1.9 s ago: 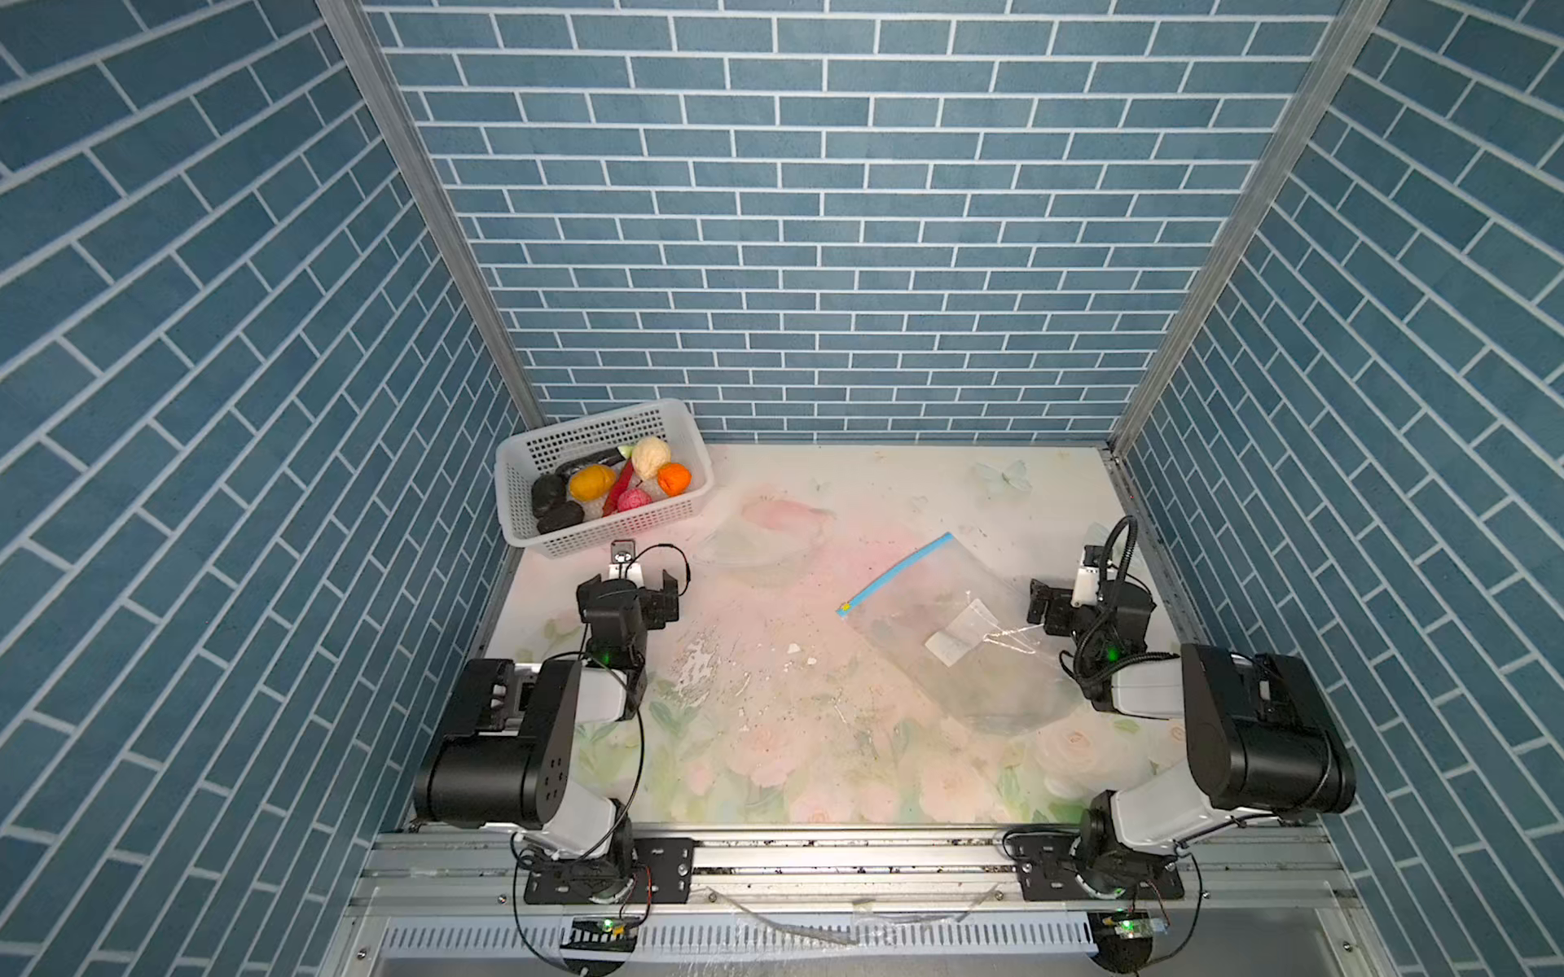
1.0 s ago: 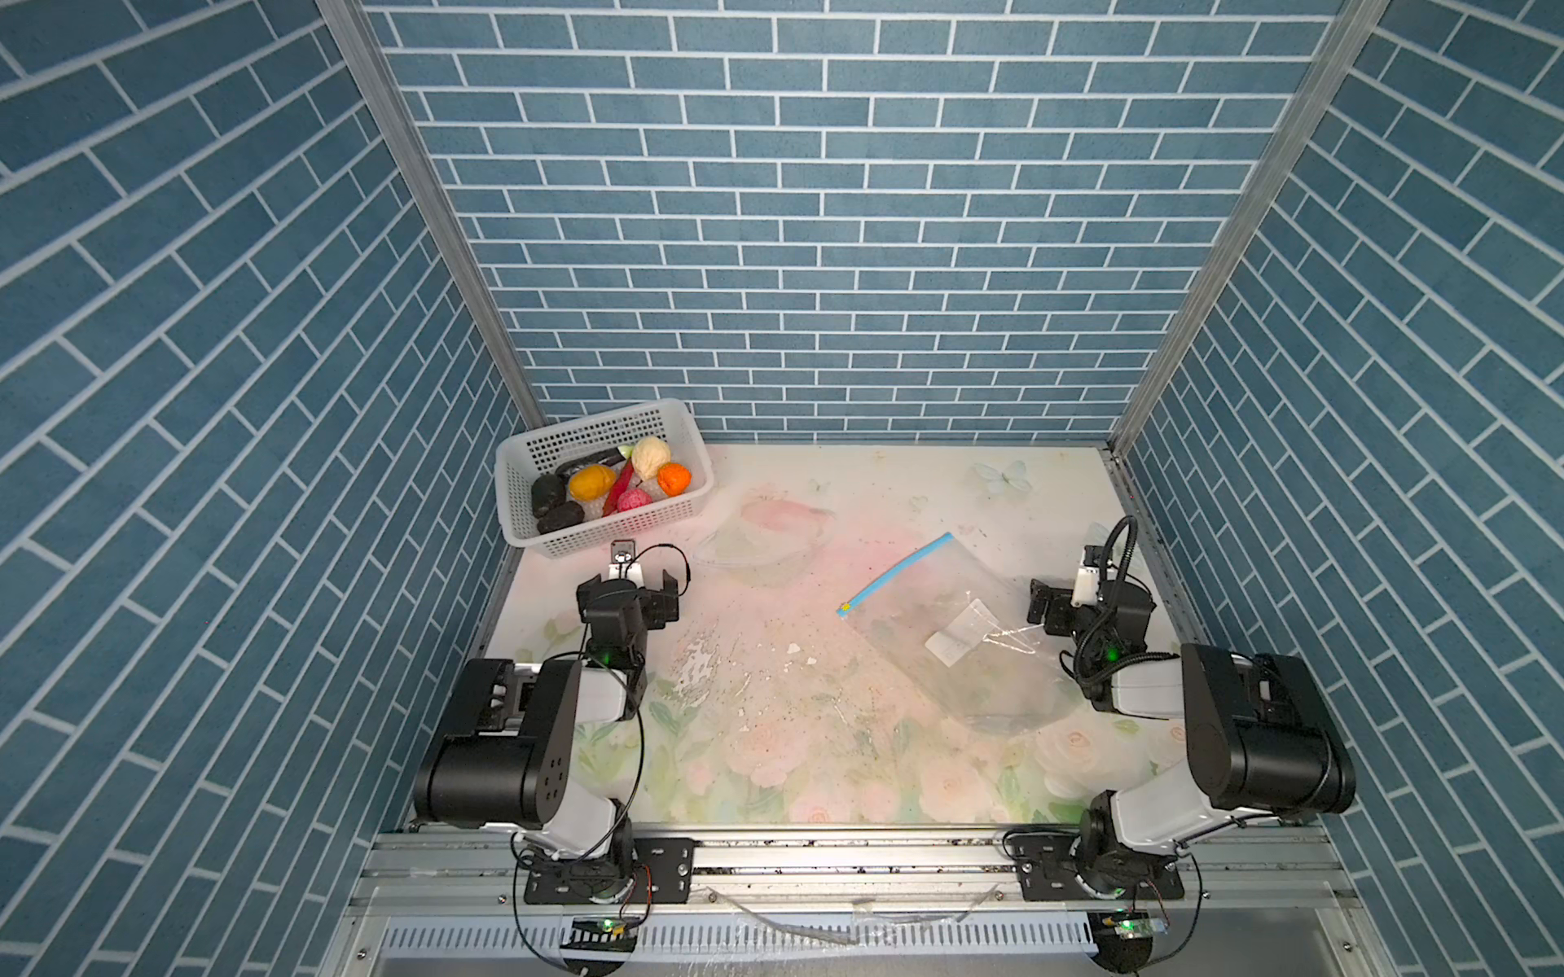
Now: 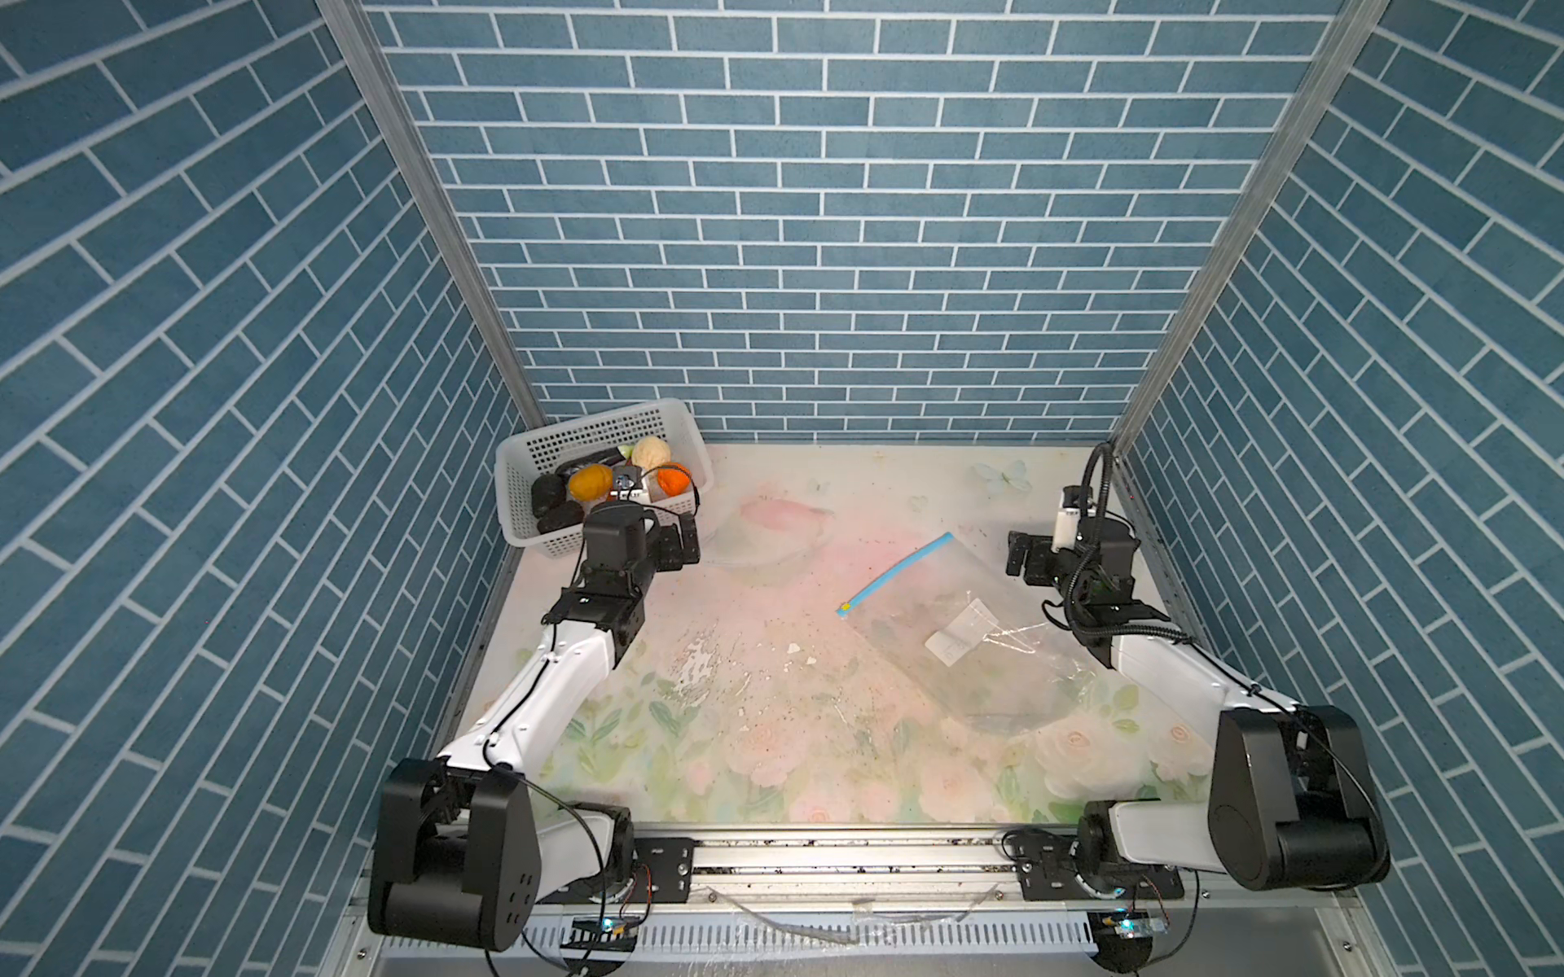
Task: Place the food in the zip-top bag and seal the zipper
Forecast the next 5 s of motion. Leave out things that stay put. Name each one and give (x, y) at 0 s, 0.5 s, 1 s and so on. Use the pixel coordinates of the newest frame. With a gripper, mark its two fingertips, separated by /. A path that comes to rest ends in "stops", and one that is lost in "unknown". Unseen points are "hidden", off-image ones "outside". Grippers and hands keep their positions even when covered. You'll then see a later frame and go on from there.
white plastic produce basket: (604, 479) (604, 479) (604, 479) (608, 477) (632, 476) (678, 479) (687, 481) (692, 481) (692, 481) (692, 481) (713, 471)
yellow-orange toy fruit: (591, 484) (591, 484) (591, 484) (593, 484) (617, 484) (663, 486) (667, 488) (667, 488) (667, 488) (667, 488) (692, 477)
robot's left gripper: (627, 521)/(690, 517) (650, 490)/(707, 476) (678, 466)/(725, 456) (703, 469)/(733, 464) (732, 474)/(747, 473) (785, 487)/(798, 488) (778, 492)/(803, 495) (638, 486)/(682, 470) (554, 510)/(599, 478) (573, 513)/(612, 481) (607, 487)/(641, 461)
robot's right gripper: (1009, 536)/(1069, 540) (925, 526)/(980, 526) (889, 530)/(942, 530) (886, 534)/(939, 535) (891, 533)/(943, 534) (895, 529)/(949, 531) (879, 524)/(928, 531) (821, 497)/(856, 509) (783, 480)/(815, 490) (766, 477)/(789, 484) (780, 488)/(796, 492)

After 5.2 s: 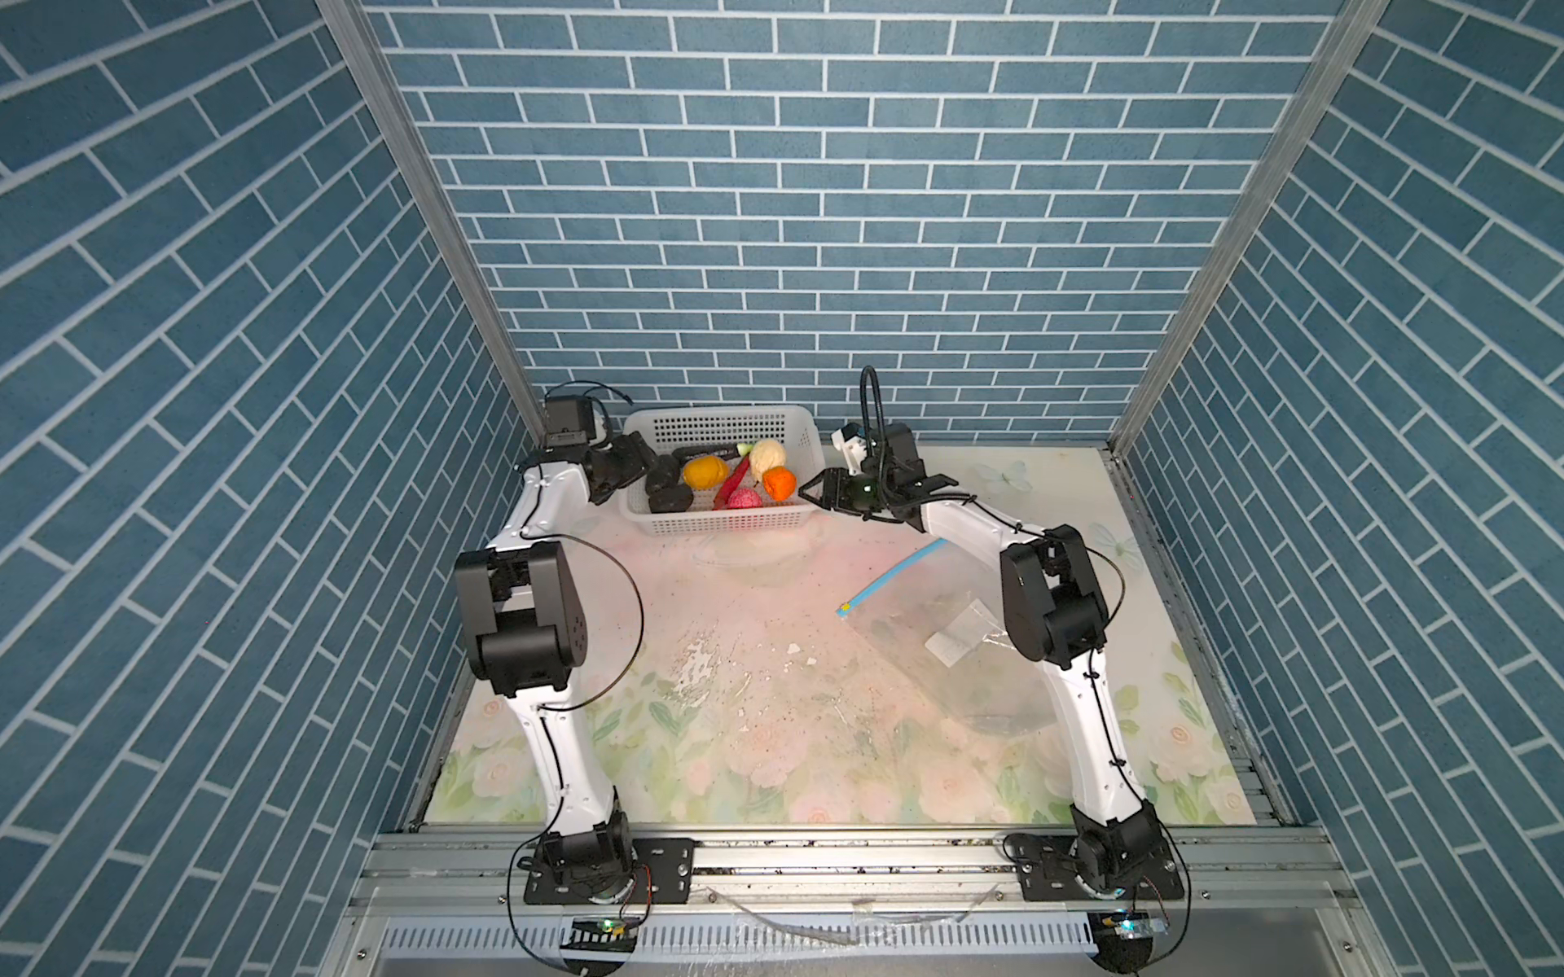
white plastic produce basket: (723, 467) (767, 467) (773, 467) (775, 472) (777, 476) (777, 476) (777, 476) (772, 476) (751, 478) stops
clear zip-top bag with blue zipper: (968, 635) (968, 635) (968, 635) (968, 635) (968, 635) (968, 635) (965, 640) (958, 655) (947, 679) stops
yellow-orange toy fruit: (704, 471) (753, 469) (758, 470) (760, 474) (762, 476) (762, 476) (762, 476) (759, 476) (743, 478) stops
robot's left gripper: (623, 478)/(658, 454) (669, 474)/(705, 455) (676, 476)/(714, 457) (663, 481)/(703, 459) (680, 532)/(724, 512) (721, 570)/(769, 558) (730, 588)/(779, 578) (729, 599)/(778, 587) (725, 610)/(774, 598) (718, 619)/(767, 606) (687, 662)/(731, 641)
robot's right gripper: (793, 493)/(811, 497) (831, 495)/(851, 498) (833, 498)/(860, 503) (848, 495)/(881, 501) (889, 508)/(925, 515) (931, 535)/(968, 542) (918, 539)/(951, 547) (869, 562)/(900, 564) (814, 606)/(844, 599) (829, 613)/(876, 598) (819, 644)/(868, 622)

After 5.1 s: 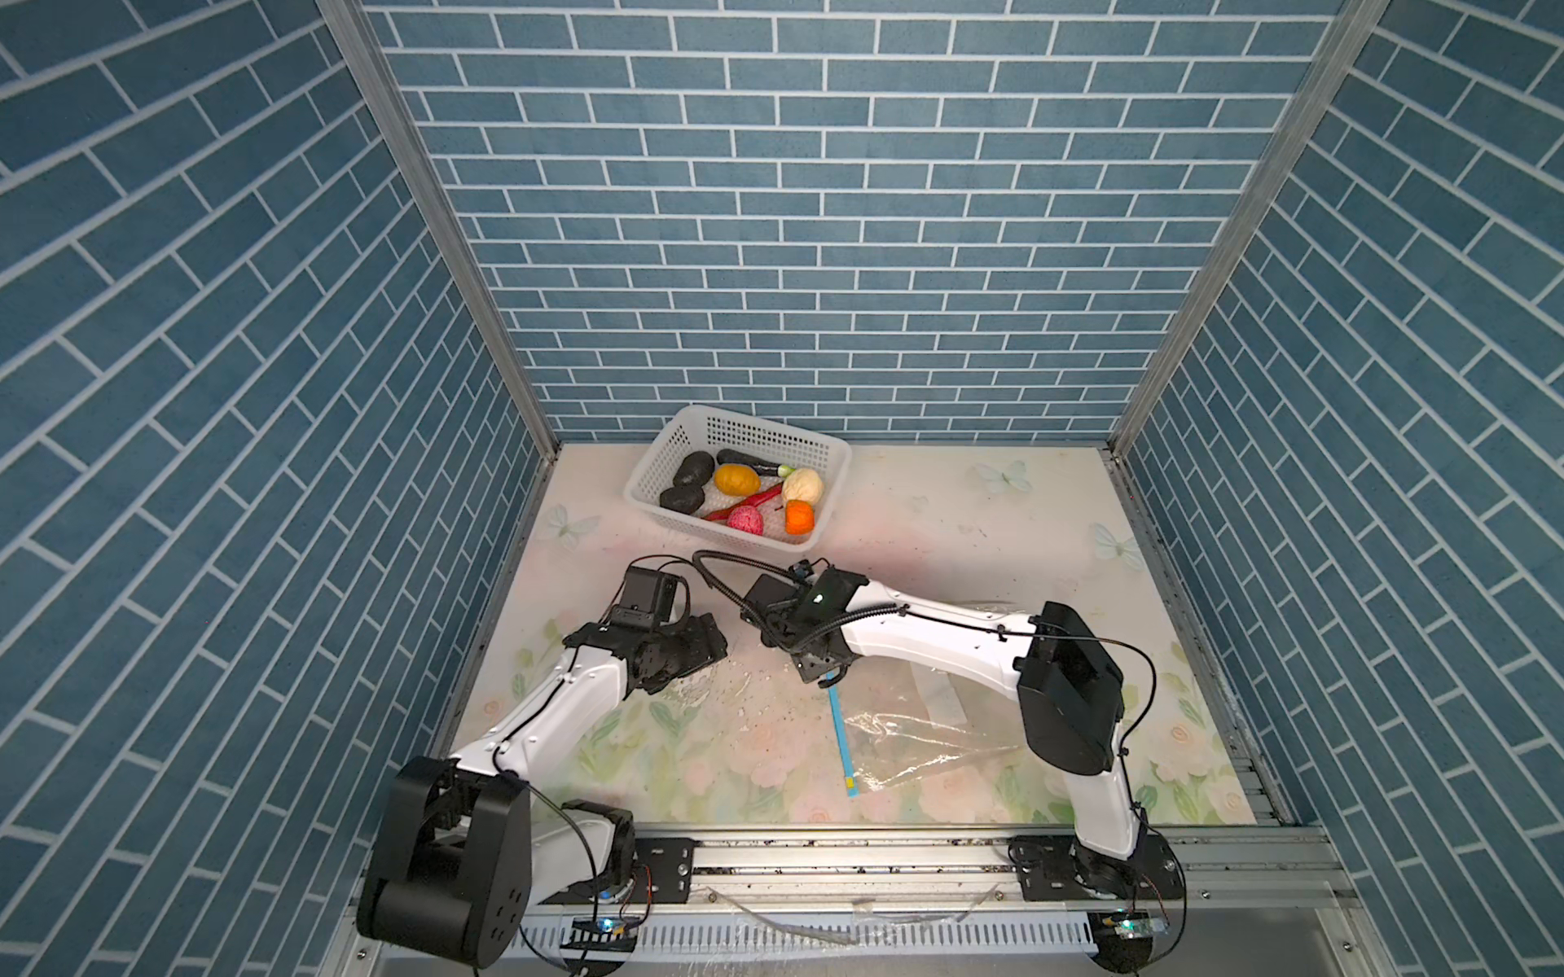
clear zip-top bag with blue zipper: (943, 689) (944, 689) (946, 689) (955, 686) (971, 682) (978, 681) (984, 677) (987, 677) (988, 660) (990, 639) (990, 637)
robot's left gripper: (682, 666)/(726, 644) (672, 680)/(718, 651) (672, 681)/(719, 653) (672, 681)/(719, 653) (672, 681)/(719, 653) (672, 681)/(719, 653) (672, 680)/(719, 653) (673, 680)/(719, 652) (710, 665)/(747, 646) (839, 633)/(867, 633) (871, 629)/(891, 630)
robot's right gripper: (817, 654)/(865, 630) (822, 700)/(866, 670) (835, 713)/(874, 685) (847, 714)/(875, 693) (866, 713)/(874, 707) (875, 712)/(882, 707) (892, 717)/(900, 711) (907, 715)/(909, 713) (901, 671)/(903, 670) (903, 644)/(906, 643) (904, 636)/(907, 636)

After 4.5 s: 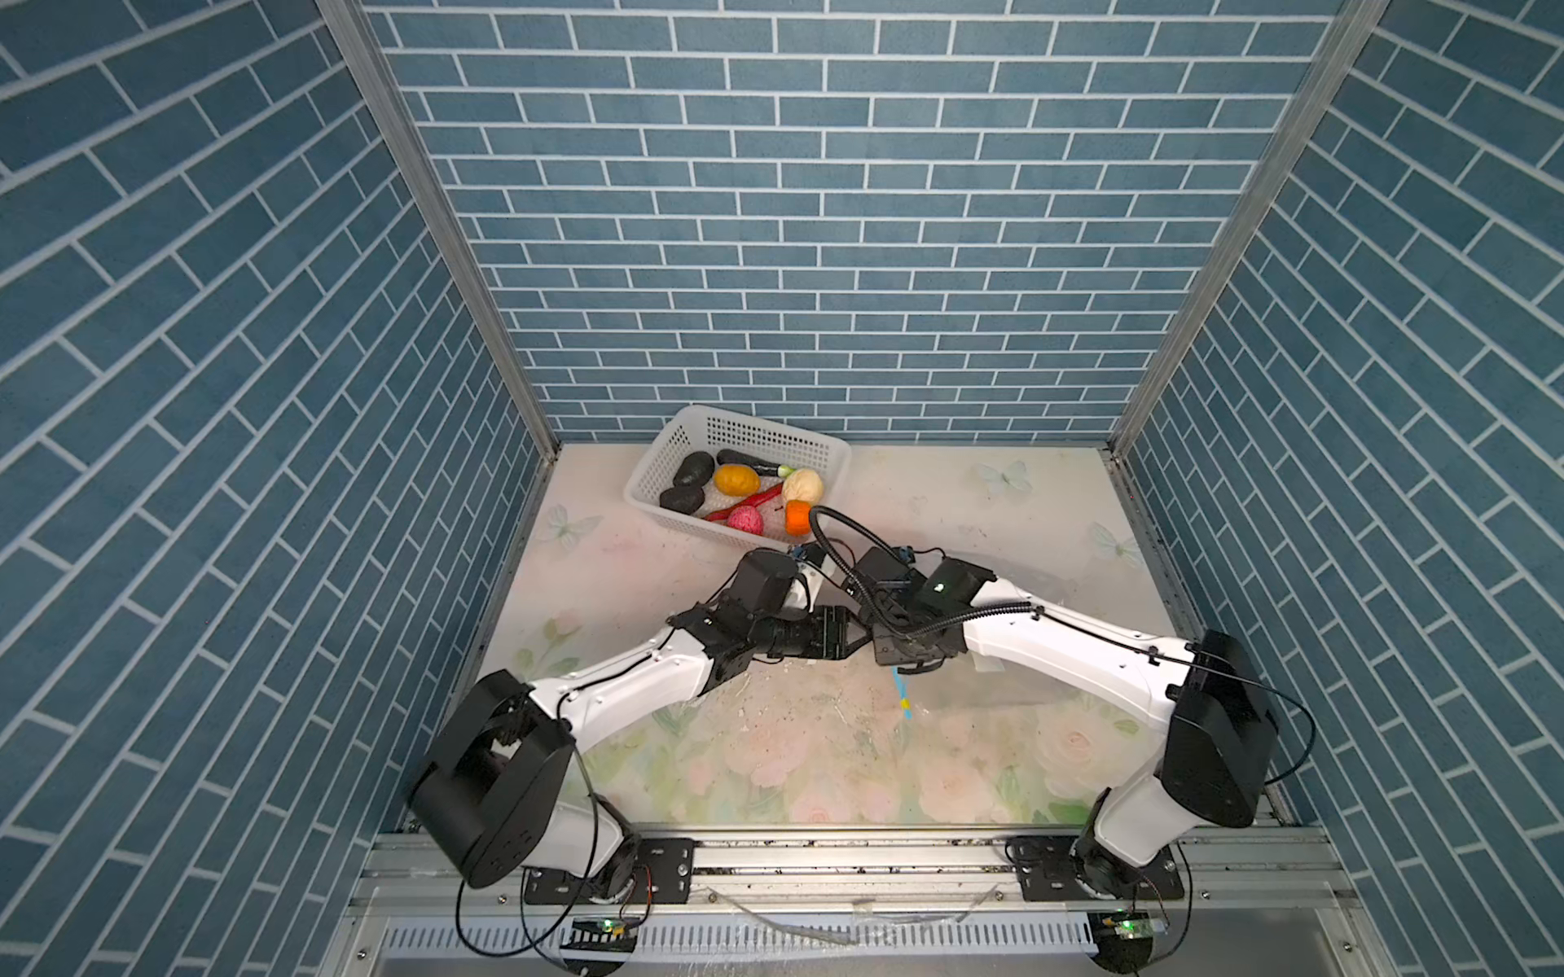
clear zip-top bag with blue zipper: (990, 637) (990, 637) (990, 636) (994, 631) (1005, 621) (1018, 616) (1017, 619) (998, 623) (994, 620) stops
robot's left gripper: (846, 633)/(873, 634) (872, 629)/(892, 629) (889, 629)/(890, 629) (897, 629)/(898, 629) (897, 628)/(897, 627) (943, 605)/(944, 605) (922, 620)/(923, 620) (893, 618)/(894, 618) (866, 614)/(883, 610) (799, 542)/(837, 533) (737, 491)/(780, 480)
robot's right gripper: (903, 642)/(906, 642) (904, 636)/(907, 636) (907, 638)/(910, 637) (913, 625)/(930, 622) (920, 613)/(923, 612) (970, 602)/(973, 601) (987, 606)/(990, 606) (950, 603)/(953, 603) (930, 606)/(932, 605) (924, 605)/(927, 605) (917, 596)/(919, 595)

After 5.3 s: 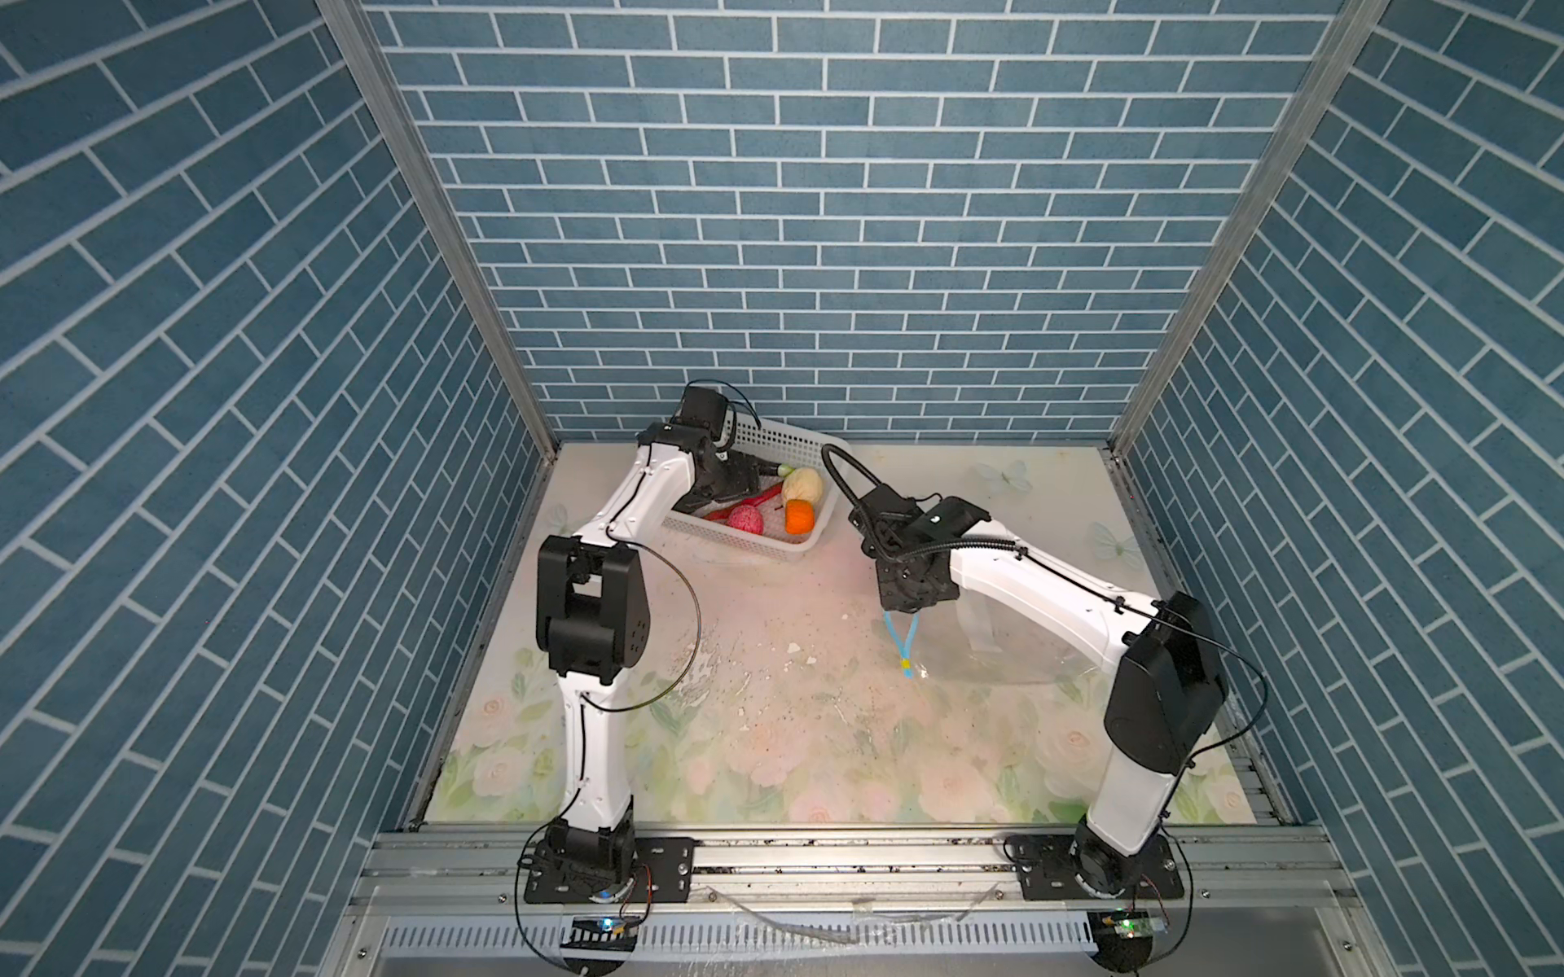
white plastic produce basket: (740, 479) (740, 479) (734, 489) (728, 501) (721, 513) stops
yellow-orange toy fruit: (736, 479) (736, 479) (731, 491) (725, 503) stops
robot's left gripper: (711, 498)/(755, 488) (695, 509)/(738, 499) (692, 521)/(735, 509) (692, 541)/(734, 528) (682, 543)/(736, 532) (684, 510)/(738, 504) (689, 512)/(742, 507) (689, 519)/(741, 515) (691, 522)/(742, 517) (696, 521)/(738, 518) (698, 508)/(737, 504)

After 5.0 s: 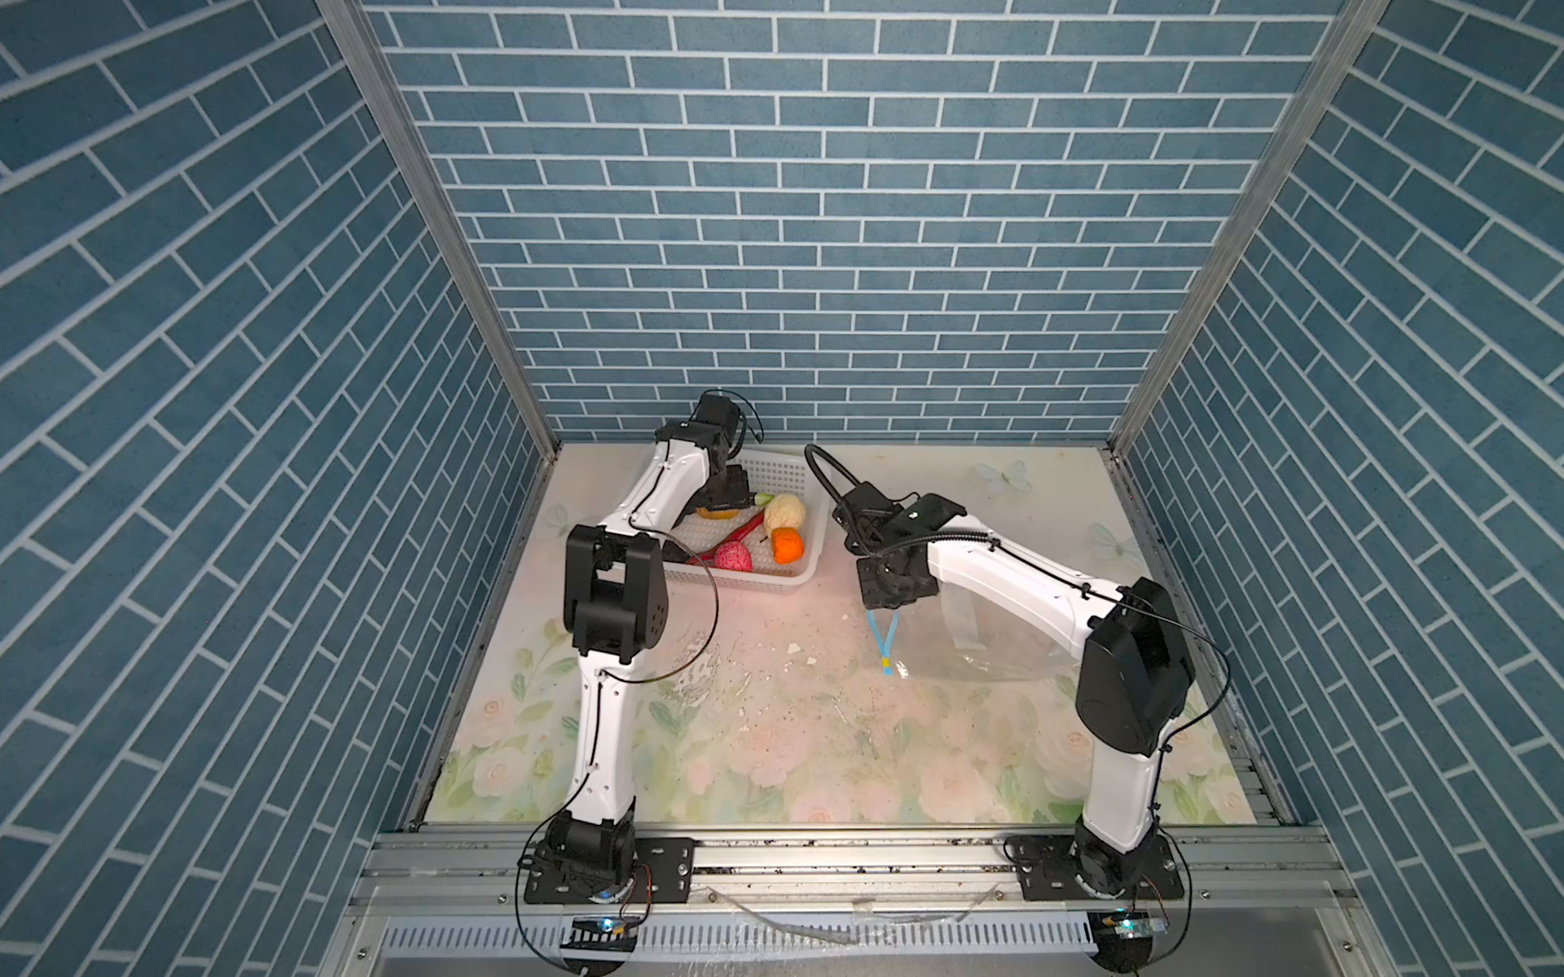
clear zip-top bag with blue zipper: (973, 606) (968, 599) (958, 589) stops
yellow-orange toy fruit: (719, 503) (736, 514) (789, 557) (815, 556) (840, 555) (861, 560) (864, 574) (865, 579) (867, 585) (930, 586) (940, 588)
robot's left gripper: (698, 508)/(737, 504) (713, 521)/(753, 515) (774, 560)/(809, 556) (814, 545)/(842, 555) (846, 535)/(872, 563) (860, 547)/(881, 583) (863, 563)/(882, 597) (863, 568)/(882, 603) (858, 563)/(884, 607) (857, 562)/(886, 610) (847, 550)/(884, 596)
robot's right gripper: (889, 594)/(892, 594) (888, 584)/(890, 584) (881, 575)/(884, 575) (874, 579)/(876, 578) (881, 572)/(883, 572) (894, 563)/(896, 563) stops

